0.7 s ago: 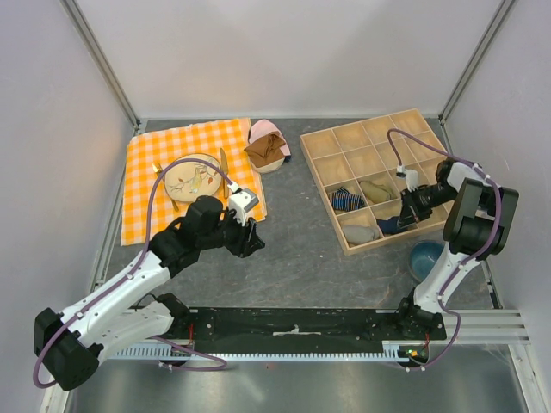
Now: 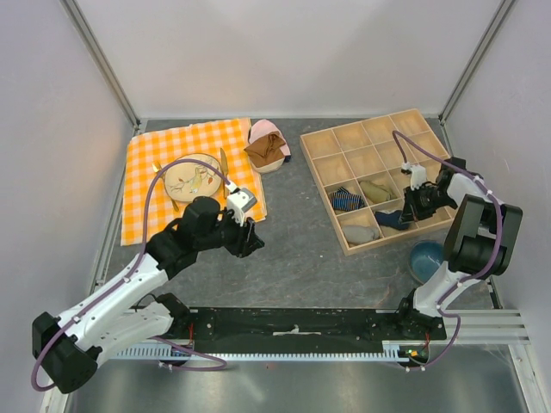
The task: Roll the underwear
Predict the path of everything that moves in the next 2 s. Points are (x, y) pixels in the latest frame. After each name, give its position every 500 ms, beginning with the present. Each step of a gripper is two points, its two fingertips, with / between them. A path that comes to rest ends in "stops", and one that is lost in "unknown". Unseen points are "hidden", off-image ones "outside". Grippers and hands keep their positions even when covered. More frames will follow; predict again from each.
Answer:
robot's left gripper: (256, 236)/(263, 242) (255, 236)/(262, 243) (243, 224)/(262, 240) (217, 209)/(242, 222) (221, 215)/(245, 227)
robot's right gripper: (402, 221)/(402, 221) (403, 217)/(411, 213) (414, 188)/(436, 174) (410, 145)/(438, 141) (430, 140)/(464, 141)

